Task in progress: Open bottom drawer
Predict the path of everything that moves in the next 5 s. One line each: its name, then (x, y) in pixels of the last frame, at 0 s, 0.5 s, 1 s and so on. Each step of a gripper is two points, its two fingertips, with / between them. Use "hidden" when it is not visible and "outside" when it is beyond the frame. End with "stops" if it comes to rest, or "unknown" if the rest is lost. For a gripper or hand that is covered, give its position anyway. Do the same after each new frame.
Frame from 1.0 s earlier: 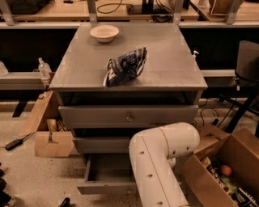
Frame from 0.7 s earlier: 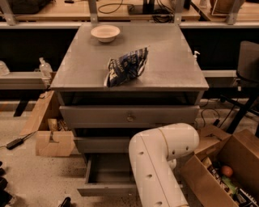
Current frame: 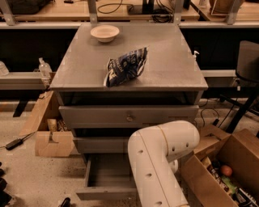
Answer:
grey drawer with round knob: (130, 175) (130, 178) (130, 180) stops
robot gripper: (149, 186)/(153, 186) (150, 190)/(155, 190) (151, 193)/(155, 193) (151, 193)/(155, 193) (151, 193)/(155, 193) (151, 194)/(155, 194) (151, 196)/(155, 196) (151, 196)/(155, 196) (150, 194)/(155, 194) (149, 192)/(154, 192) (148, 190)/(153, 190)

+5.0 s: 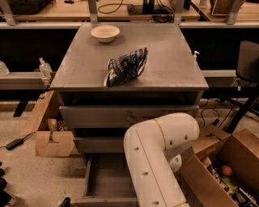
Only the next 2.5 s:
robot gripper: (148, 190)/(153, 190) (153, 194)/(158, 194) (159, 197)/(164, 197) stops

